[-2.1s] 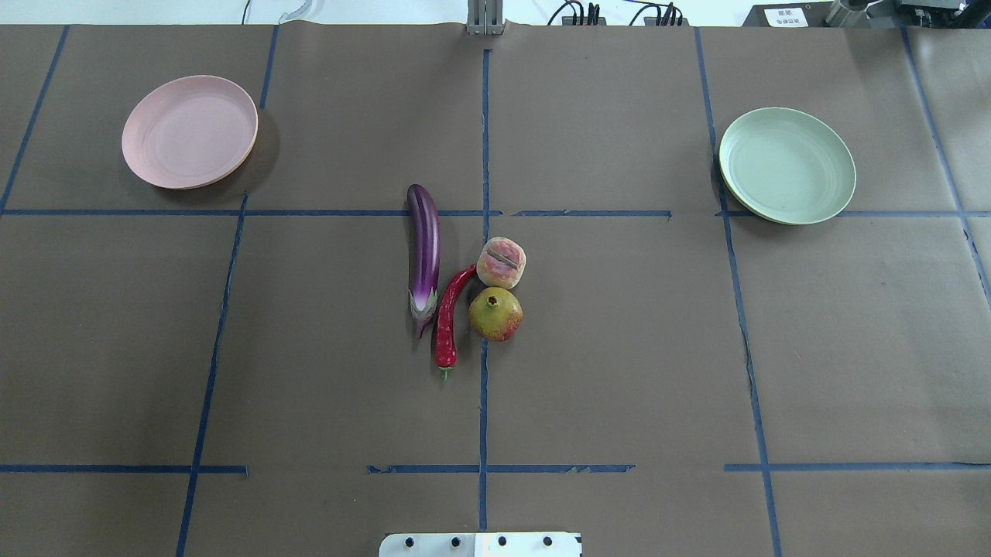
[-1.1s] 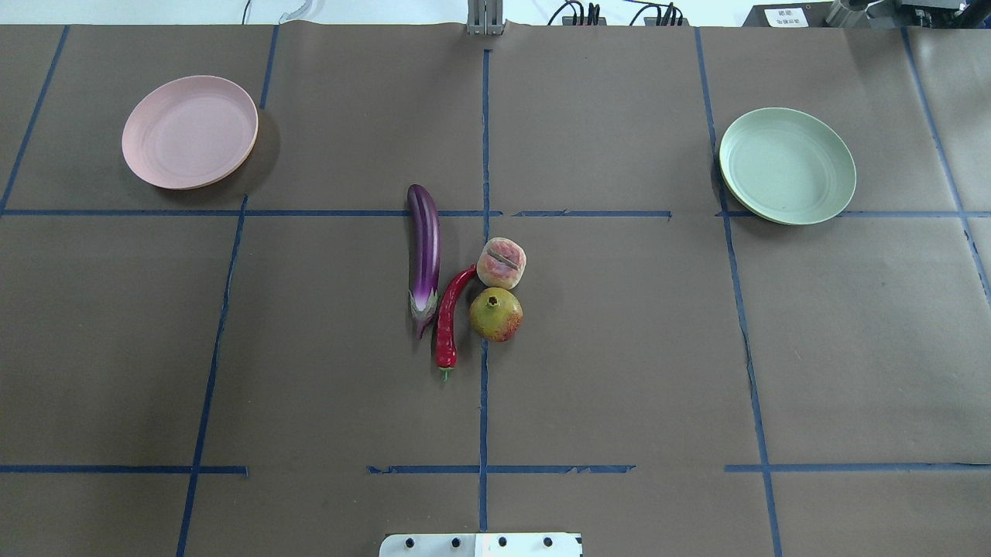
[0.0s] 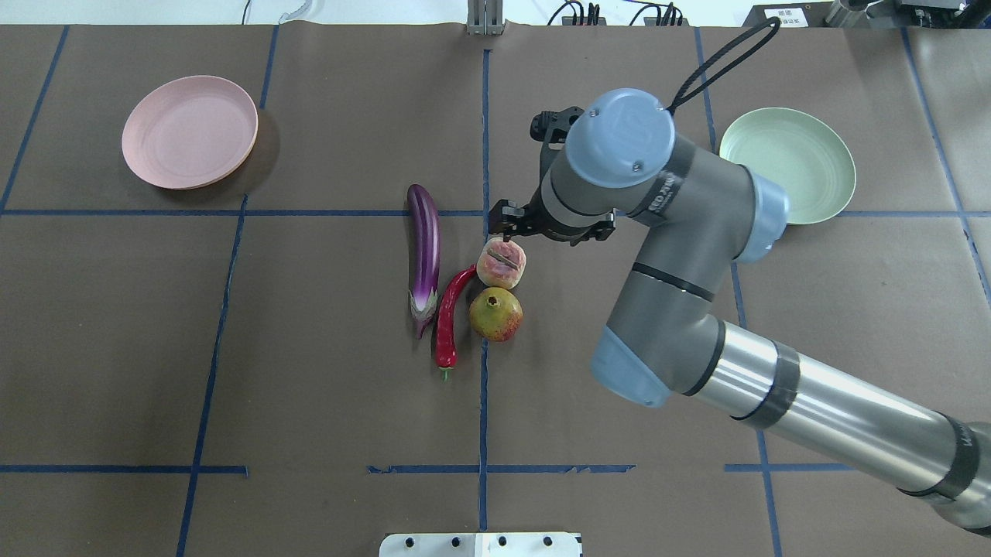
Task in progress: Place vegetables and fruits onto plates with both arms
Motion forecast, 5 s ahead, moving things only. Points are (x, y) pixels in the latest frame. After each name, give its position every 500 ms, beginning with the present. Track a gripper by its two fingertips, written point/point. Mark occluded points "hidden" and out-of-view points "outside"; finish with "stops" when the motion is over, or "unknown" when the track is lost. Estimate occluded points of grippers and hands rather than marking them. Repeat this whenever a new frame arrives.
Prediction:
pink peach: (502, 261) (502, 261) (502, 261) (507, 242) (524, 218) (664, 150) (810, 140) (810, 158) (795, 184) hidden (797, 165)
robot's right gripper: (512, 236)/(573, 239) (478, 240)/(537, 242) (476, 252)/(533, 253) (477, 259)/(528, 260) (500, 211)/(544, 211) (655, 136)/(698, 127) (792, 142)/(831, 128) (792, 163)/(829, 148) (762, 142)/(812, 126) (641, 163)/(701, 157) (495, 244)/(557, 243)

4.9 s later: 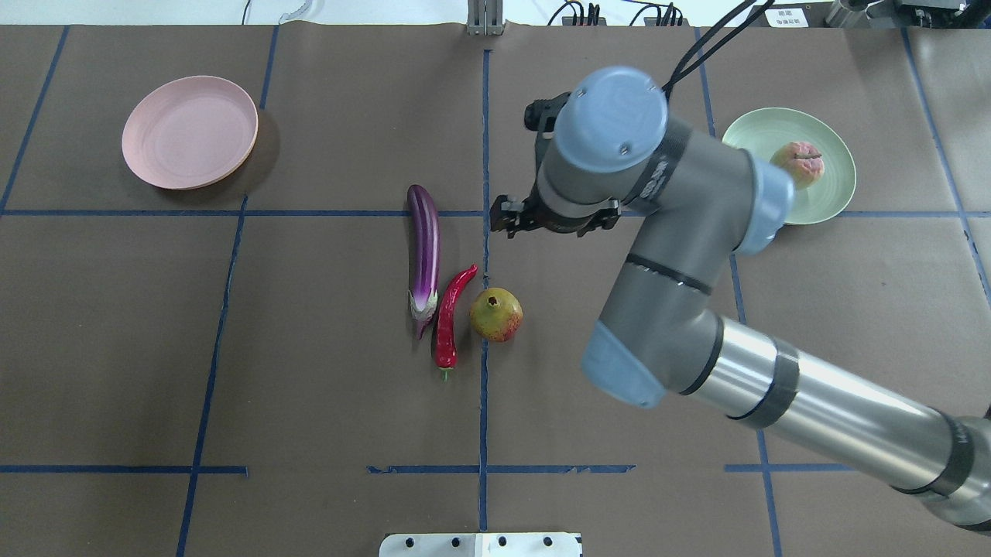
yellow-green pomegranate: (495, 314) (495, 314) (498, 312) (545, 258) (591, 204) (676, 167) (745, 155) (748, 160) (751, 164) stops
robot's right gripper: (519, 229)/(581, 227) (464, 278)/(524, 276) (466, 303)/(524, 299) (470, 303)/(522, 299) (518, 223)/(568, 219) (672, 148)/(719, 135) (726, 160)/(767, 145) (731, 162)/(779, 146) (771, 122)/(822, 111) (918, 127)/(973, 114) outside

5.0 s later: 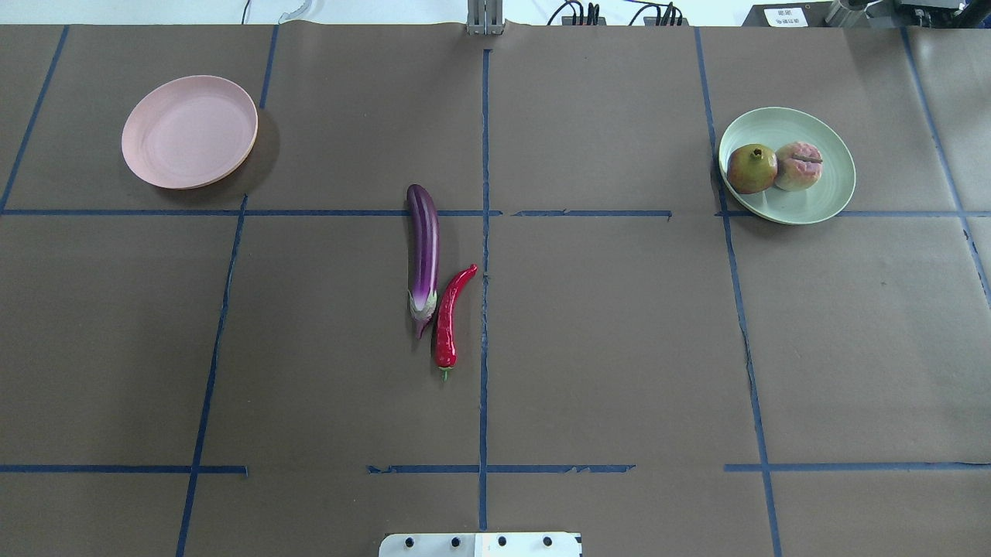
purple eggplant: (424, 258) (424, 258) (424, 258) (424, 258) (424, 258) (398, 244) (294, 189) (191, 133) (170, 124) (178, 130) hidden
robot's left gripper: outside (119, 207)/(172, 218) (306, 257)/(366, 257) (388, 260)/(443, 256) (406, 258)/(450, 253) (416, 254)/(436, 252) (352, 187)/(373, 184) (185, 120)/(207, 121) (139, 118)/(179, 123) (149, 99)/(207, 100) (290, 205)/(350, 202)

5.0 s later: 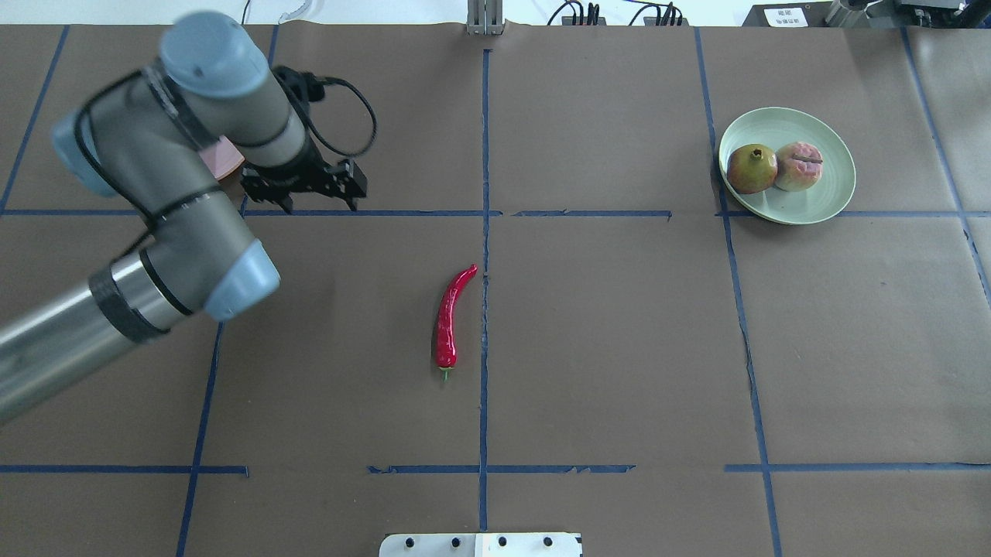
red chili pepper: (449, 319) (449, 319) (447, 320) (444, 319) (417, 279) (319, 202) (194, 139) (206, 139) (217, 141) stops
robot's left gripper: (297, 211)/(356, 209) (398, 307)/(457, 305) (417, 331)/(460, 331) (432, 335)/(447, 335) (419, 300)/(433, 299) (282, 182)/(296, 181) (168, 137)/(182, 138) (144, 126)/(195, 128) (67, 101)/(123, 107) outside outside

